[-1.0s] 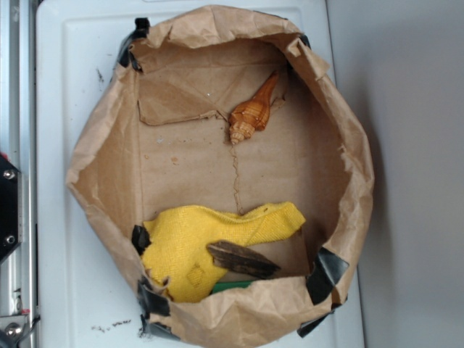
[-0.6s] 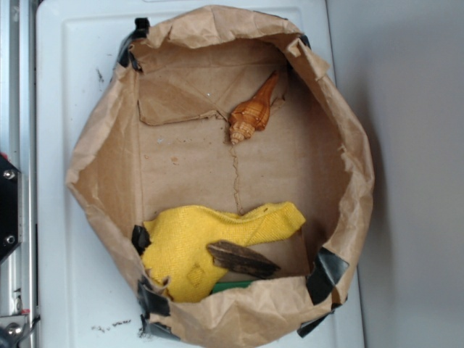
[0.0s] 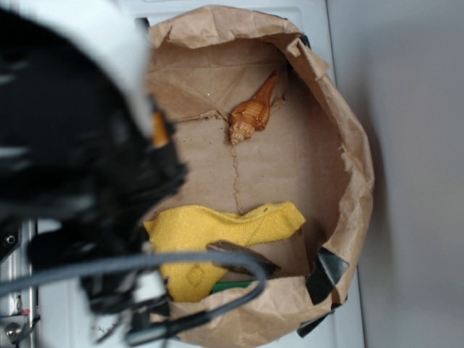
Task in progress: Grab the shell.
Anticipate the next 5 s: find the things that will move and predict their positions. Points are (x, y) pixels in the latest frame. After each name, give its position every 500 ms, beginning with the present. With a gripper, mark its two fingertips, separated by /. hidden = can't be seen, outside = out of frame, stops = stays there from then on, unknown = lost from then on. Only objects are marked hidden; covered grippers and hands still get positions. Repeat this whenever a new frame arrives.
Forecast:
orange spiral shell: (252, 112) hidden hidden hidden (252, 112) hidden (252, 112) hidden hidden (225, 125) (225, 125)
black robot gripper: (150, 284)/(130, 149) (246, 216)/(194, 117) (265, 179)/(204, 91) (253, 169)/(198, 87) (239, 167)/(195, 95) (261, 160)/(218, 97) (278, 145)/(236, 87) (258, 151)/(227, 100) (253, 151)/(225, 104) (233, 121)/(212, 89) (231, 130)/(211, 96)

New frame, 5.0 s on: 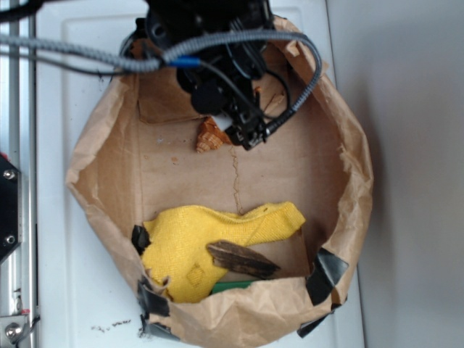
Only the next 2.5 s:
orange spiral shell: (225, 125) (225, 125) (225, 125) (231, 132) (231, 129) (217, 120)
black robot gripper: (231, 130)/(211, 96) (238, 145)/(206, 92) (246, 172)/(203, 104) (250, 160)/(224, 113) (249, 153)/(222, 111) (240, 145)/(212, 102)

